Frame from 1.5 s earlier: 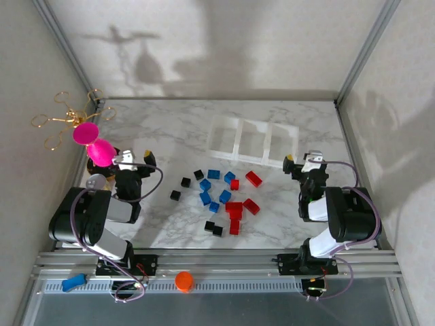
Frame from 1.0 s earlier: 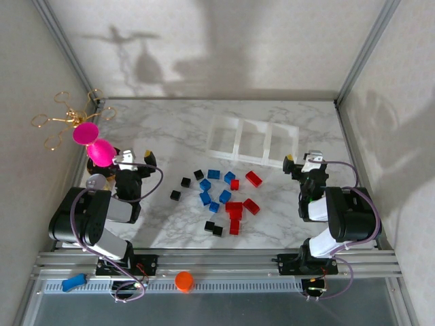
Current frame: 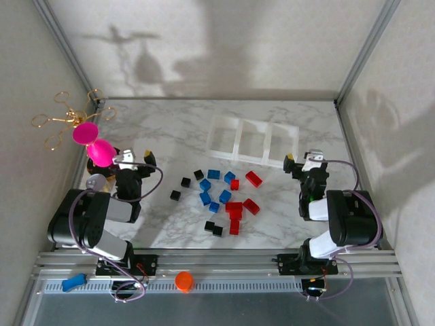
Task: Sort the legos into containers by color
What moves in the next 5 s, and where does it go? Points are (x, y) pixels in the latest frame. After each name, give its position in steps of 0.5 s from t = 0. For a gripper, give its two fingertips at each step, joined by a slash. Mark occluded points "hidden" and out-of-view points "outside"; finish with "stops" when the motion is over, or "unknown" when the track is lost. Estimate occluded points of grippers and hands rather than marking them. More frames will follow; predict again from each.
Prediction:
robot's left gripper: (123, 157)/(146, 152) (127, 150)/(152, 146) (129, 150)/(152, 143) (149, 158)/(171, 152) (181, 168)/(201, 165) (203, 175)/(221, 175) (198, 185)/(214, 184) (199, 185)/(210, 185) (201, 181)/(211, 180) (207, 155)/(217, 154) (213, 137)/(222, 136)
robot's right gripper: (291, 155)/(315, 157) (303, 139)/(325, 147) (301, 144)/(320, 157) (282, 151)/(302, 161) (257, 165)/(277, 171) (252, 175)/(272, 180) (251, 179)/(271, 184) (251, 179)/(272, 184) (251, 177)/(271, 182) (254, 167)/(273, 174) (256, 161)/(275, 167)

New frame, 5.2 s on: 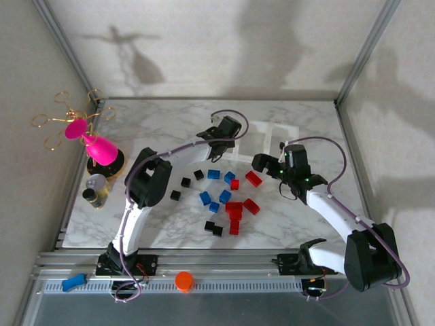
robot's left gripper: (218, 136)/(227, 135) (219, 136)/(230, 136) (219, 127)/(232, 126) (217, 160)/(231, 162) (218, 174)/(231, 175) (223, 174)/(237, 172) (224, 177)/(238, 175) (225, 175)/(234, 173) (222, 172)/(232, 171) (215, 136)/(224, 134) (220, 132)/(228, 130)
robot's right gripper: (256, 160)/(275, 167) (255, 157)/(274, 164) (256, 156)/(275, 162) (255, 173)/(274, 178) (256, 176)/(275, 182) (257, 176)/(276, 182) (257, 176)/(276, 182) (257, 176)/(276, 182) (255, 176)/(274, 180) (253, 164)/(273, 166) (251, 163)/(271, 166)

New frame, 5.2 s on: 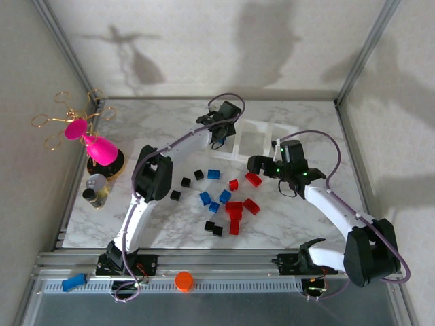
robot's left gripper: (219, 129)/(227, 127) (219, 131)/(228, 129) (219, 128)/(230, 125) (214, 128)/(226, 125) (200, 161)/(213, 158) (200, 188)/(214, 185) (200, 192)/(213, 189) (199, 194)/(213, 191) (201, 196)/(215, 193) (201, 196)/(213, 193) (204, 158)/(217, 154)
robot's right gripper: (250, 163)/(270, 166) (250, 162)/(270, 166) (250, 162)/(270, 165) (250, 160)/(270, 163) (246, 176)/(267, 178) (245, 181)/(265, 184) (245, 180)/(265, 183) (244, 181)/(264, 183) (244, 181)/(264, 183) (244, 181)/(264, 183) (245, 163)/(265, 167)

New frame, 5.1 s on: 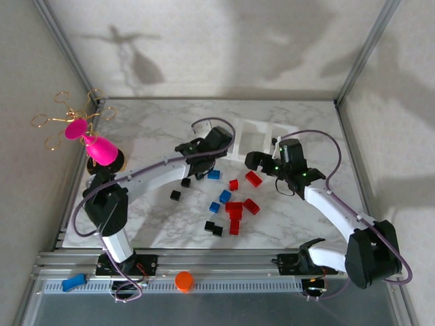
robot's left gripper: (206, 146)/(219, 142) (218, 128)/(230, 126) (219, 129)/(231, 128) (219, 127)/(233, 126) (209, 142)/(225, 140) (209, 166)/(225, 166) (207, 168)/(222, 169) (207, 170)/(221, 170) (209, 170)/(220, 171) (211, 156)/(221, 155) (221, 130)/(232, 129)
robot's right gripper: (248, 159)/(267, 164) (252, 156)/(271, 162) (252, 156)/(271, 162) (251, 150)/(271, 155) (243, 166)/(263, 169) (245, 178)/(266, 181) (246, 178)/(267, 180) (246, 178)/(267, 180) (246, 177)/(267, 180) (247, 170)/(268, 173) (252, 162)/(272, 167)

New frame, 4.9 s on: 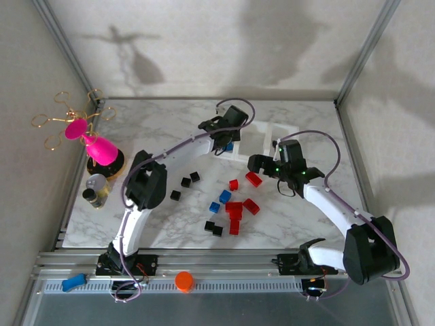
blue lego brick: (225, 196) (225, 196) (225, 196) (225, 196) (225, 196) hidden hidden hidden hidden hidden (228, 141)
robot's left gripper: (222, 130)/(233, 129) (217, 129)/(227, 128) (219, 128)/(231, 128) (215, 130)/(229, 128) (213, 165)/(226, 166) (220, 187)/(233, 190) (220, 192)/(231, 195) (220, 191)/(228, 193) (223, 157)/(231, 158) (222, 130)/(229, 130) (224, 129)/(231, 128)
robot's right gripper: (251, 163)/(272, 167) (252, 163)/(273, 168) (252, 163)/(272, 167) (247, 164)/(268, 167) (244, 180)/(264, 182) (248, 189)/(269, 192) (248, 189)/(269, 192) (248, 188)/(269, 192) (245, 179)/(266, 182) (249, 170)/(269, 174) (248, 170)/(269, 174)

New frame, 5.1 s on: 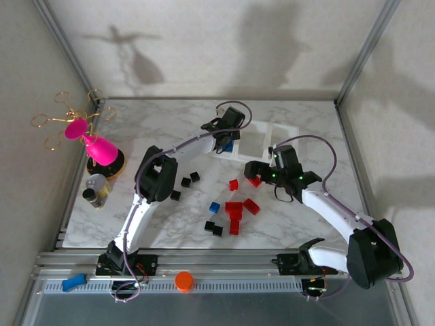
robot's left gripper: (225, 129)/(232, 129) (222, 127)/(234, 126) (205, 146)/(218, 144) (203, 182)/(216, 182) (210, 198)/(223, 200) (209, 202)/(219, 203) (209, 203)/(217, 204) (212, 175)/(220, 176) (213, 129)/(220, 128) (214, 126)/(223, 124) (211, 126)/(221, 124)
robot's right gripper: (248, 169)/(268, 174) (246, 166)/(267, 169) (240, 174)/(260, 175) (235, 191)/(256, 192) (238, 190)/(259, 190) (240, 190)/(261, 191) (241, 189)/(262, 190) (244, 178)/(265, 181) (251, 165)/(271, 171) stops

